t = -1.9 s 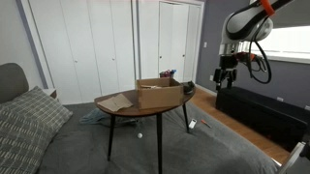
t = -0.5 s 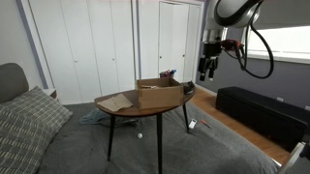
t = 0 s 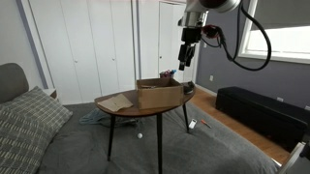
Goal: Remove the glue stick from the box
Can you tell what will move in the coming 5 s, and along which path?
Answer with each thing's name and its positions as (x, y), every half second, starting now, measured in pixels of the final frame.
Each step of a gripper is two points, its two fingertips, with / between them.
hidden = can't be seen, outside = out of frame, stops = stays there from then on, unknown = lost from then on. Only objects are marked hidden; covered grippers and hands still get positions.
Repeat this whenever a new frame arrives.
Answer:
gripper: (188, 66)/(182, 70) (184, 66)/(179, 70) (183, 66)/(178, 70) (169, 65)/(167, 69) (159, 72)/(159, 76) (158, 77)/(159, 82) (158, 83)/(159, 87) (159, 89)/(160, 92) (157, 90)/(158, 92) (157, 86)/(158, 88) (161, 68)/(162, 70)

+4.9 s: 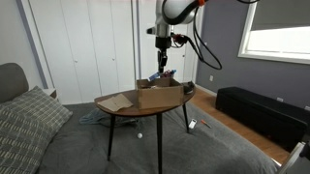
blue glue stick: (155, 76) (148, 70) (144, 67) (141, 64) (135, 66) (128, 67) (127, 69) (128, 76) (128, 80) (128, 83) (129, 87)
gripper: (160, 71)/(161, 72) (157, 57)/(158, 59) (147, 59)/(149, 61) (145, 57)/(147, 59) (135, 57)/(138, 58) (126, 60)/(130, 60) (124, 63)/(128, 63) (126, 69)/(129, 69) (125, 75)/(129, 75) (126, 76)/(129, 77) (127, 85)/(131, 85)

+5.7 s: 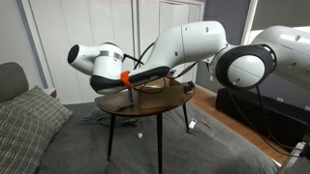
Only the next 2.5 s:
gripper: (124, 84)/(133, 85) (121, 80)/(133, 81) (118, 71)/(131, 73) (119, 53)/(133, 56) (120, 42)/(133, 47) (125, 40)/(133, 45)

